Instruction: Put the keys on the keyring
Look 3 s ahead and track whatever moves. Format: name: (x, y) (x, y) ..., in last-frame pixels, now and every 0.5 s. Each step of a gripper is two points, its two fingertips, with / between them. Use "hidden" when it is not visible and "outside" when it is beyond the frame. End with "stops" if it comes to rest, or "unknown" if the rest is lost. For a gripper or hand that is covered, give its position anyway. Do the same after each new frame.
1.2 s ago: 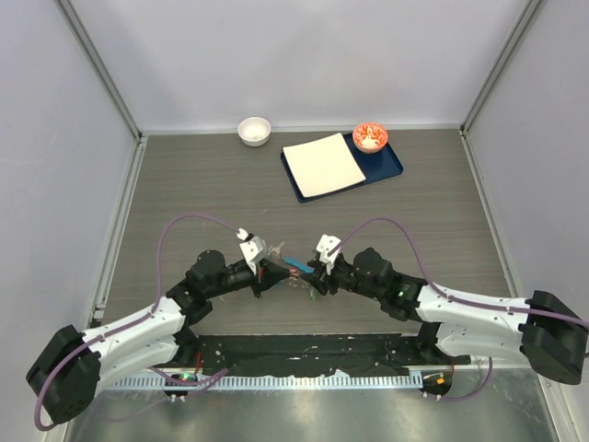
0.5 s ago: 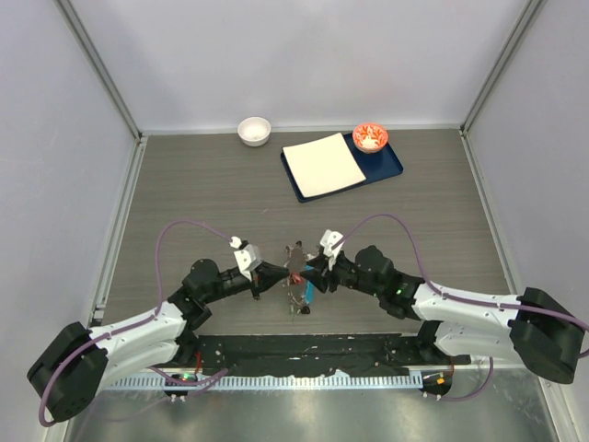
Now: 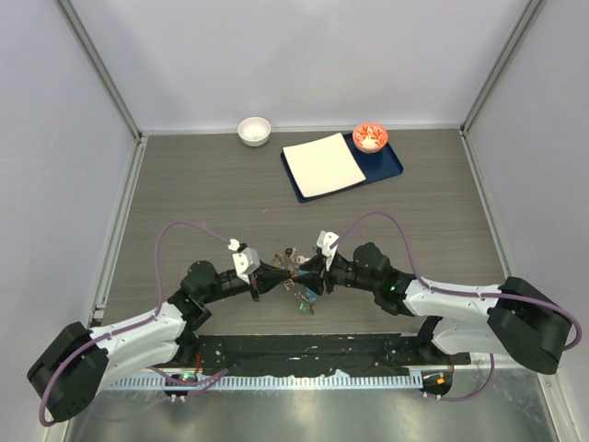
blue-handled keyring with tagged keys: (296, 279) (289, 270) (280, 230) (274, 223) stops
robot's left gripper: (291, 273)/(291, 273) (290, 268)/(290, 268) (277, 211)/(277, 211) (248, 212)/(255, 214) (214, 215)/(244, 210) (175, 217)/(205, 205) (153, 236)/(187, 227)
robot's right gripper: (295, 278)/(300, 267) (298, 268)/(305, 258) (337, 238)/(353, 231) (351, 234)/(374, 227) (347, 237)/(379, 230) (378, 218)/(412, 222) (429, 217)/(461, 230)

